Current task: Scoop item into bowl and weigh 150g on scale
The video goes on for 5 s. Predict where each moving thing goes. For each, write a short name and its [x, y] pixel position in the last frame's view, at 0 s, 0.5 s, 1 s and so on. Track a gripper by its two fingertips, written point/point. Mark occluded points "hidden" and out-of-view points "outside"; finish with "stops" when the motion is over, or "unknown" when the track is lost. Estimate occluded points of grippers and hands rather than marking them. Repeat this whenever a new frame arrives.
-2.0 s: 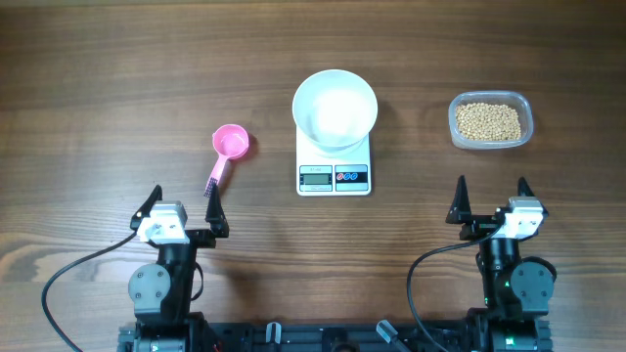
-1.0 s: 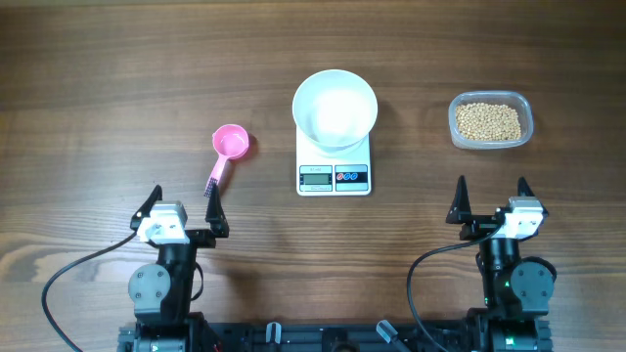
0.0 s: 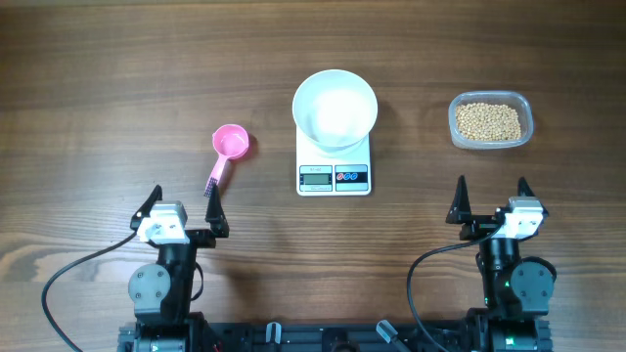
robot's left gripper: [161, 187]/[214, 186] [151, 178]/[207, 178] [148, 169]/[206, 180] [156, 161]/[212, 158] [169, 158]/[219, 143] [163, 163]/[209, 149] [180, 172]/[219, 159] [189, 165]/[223, 155] [197, 176]/[228, 163] [213, 172]/[244, 163] [216, 177]/[240, 171]

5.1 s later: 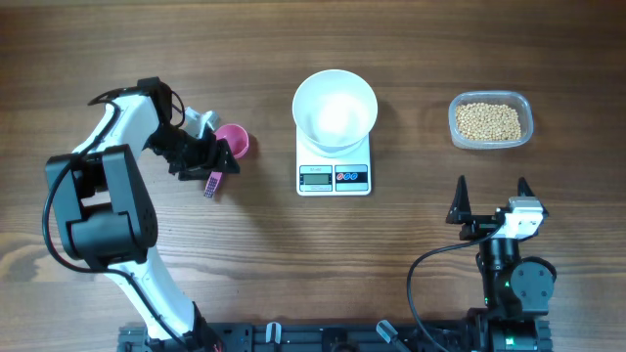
pink measuring scoop: [227, 153] [229, 154] [229, 154] [229, 154] [226, 154] [224, 154] [231, 134] [238, 89] [269, 52] [309, 0] hidden
robot's left gripper: [217, 176]/[239, 171] [222, 175]/[233, 172] [220, 174]/[236, 170] [223, 177]/[241, 172] [231, 178]/[242, 174] [237, 175]/[237, 175] [252, 137]/[252, 137] [260, 104]/[260, 104] [283, 47]/[283, 47] outside outside
robot's right gripper: [462, 178]/[518, 179] [462, 178]/[518, 179] [462, 178]/[518, 179] [462, 178]/[518, 179] [462, 178]/[518, 179] [462, 178]/[518, 179] [462, 178]/[518, 179] [455, 175]/[511, 168] [472, 172]/[537, 153] [449, 83]/[494, 51] [426, 1]/[423, 18]

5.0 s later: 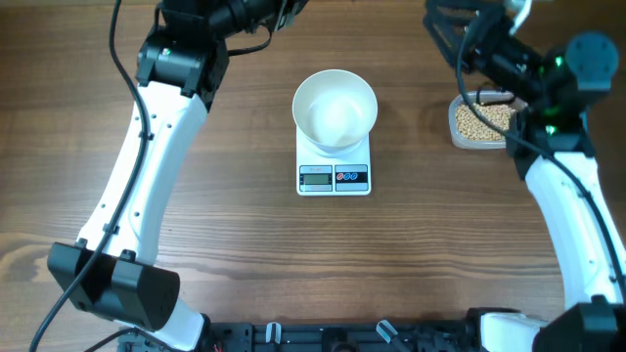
robot's right gripper: [426, 1]/[423, 18] [382, 3]/[371, 31] [366, 3]/[356, 28] [367, 3]/[360, 20] [367, 5]/[361, 18] [365, 7]/[361, 17] [365, 8]/[361, 17] [367, 8]/[364, 15] stops

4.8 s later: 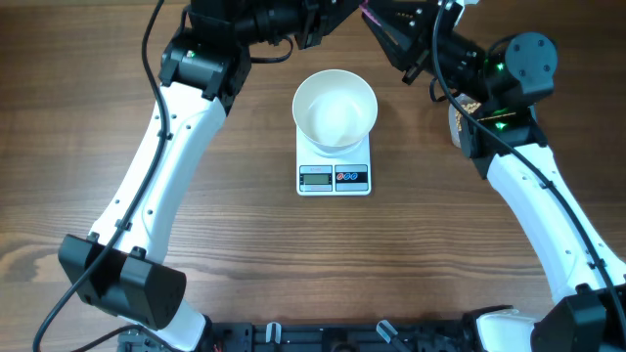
pink measuring scoop: [359, 0] [360, 0] [360, 0] [365, 0] [391, 1] [451, 20] [520, 52] [538, 65] [552, 60] [551, 64] [548, 65]
robot's left gripper: outside outside outside [366, 5]/outside [353, 23]/outside [295, 30]/[325, 1] [242, 44]/[290, 36] [237, 45]/[286, 40] [252, 83]/[283, 80] [308, 167]/[308, 167] [340, 186]/[340, 186]
robot's right gripper: [369, 7]/[366, 12] [367, 8]/[365, 13] [367, 9]/[365, 13] [366, 11]/[366, 11] [392, 4]/[392, 5] [450, 35]/[450, 35] [524, 75]/[524, 76] [524, 91]/[525, 91] [535, 85]/[536, 86] [530, 88]/[530, 88] [528, 89]/[529, 89]

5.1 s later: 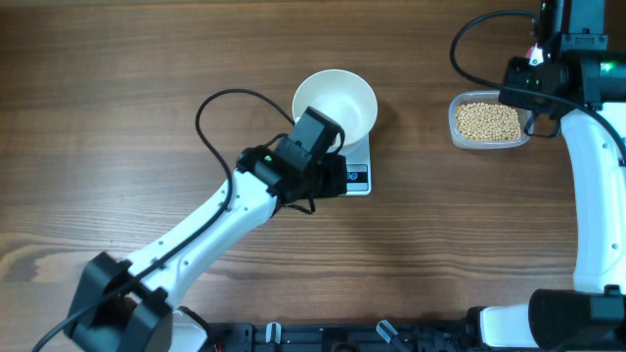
robot's left gripper: [341, 181]/[341, 181] [348, 165]/[348, 165] [345, 160]/[345, 160] [342, 170]/[342, 170] [347, 172]/[347, 172] [341, 182]/[341, 182] [341, 179]/[341, 179] stops

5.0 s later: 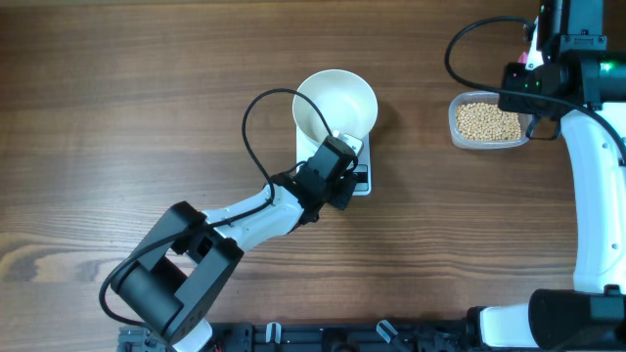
pink measuring scoop: [539, 69] [539, 69] [539, 69] [539, 69] [539, 69] [539, 69] [533, 69] [520, 67] [512, 65] [511, 54] [506, 44]
robot's left gripper: [344, 176]/[344, 176] [343, 174]/[343, 174] [342, 175]/[342, 175] [342, 175]/[342, 175] [341, 175]/[341, 175] [342, 175]/[342, 175] [346, 148]/[346, 148] [182, 127]/[182, 127] [63, 182]/[97, 138] [46, 157]/[76, 113] [203, 140]/[244, 123]
robot's right gripper: [525, 94]/[525, 94] [525, 94]/[525, 94] [525, 94]/[525, 94] [525, 94]/[525, 94] [525, 94]/[525, 94] [525, 94]/[525, 94] [524, 92]/[524, 92] [514, 89]/[515, 89] [511, 86]/[511, 86] [511, 72]/[511, 72] [506, 65]/[507, 65]

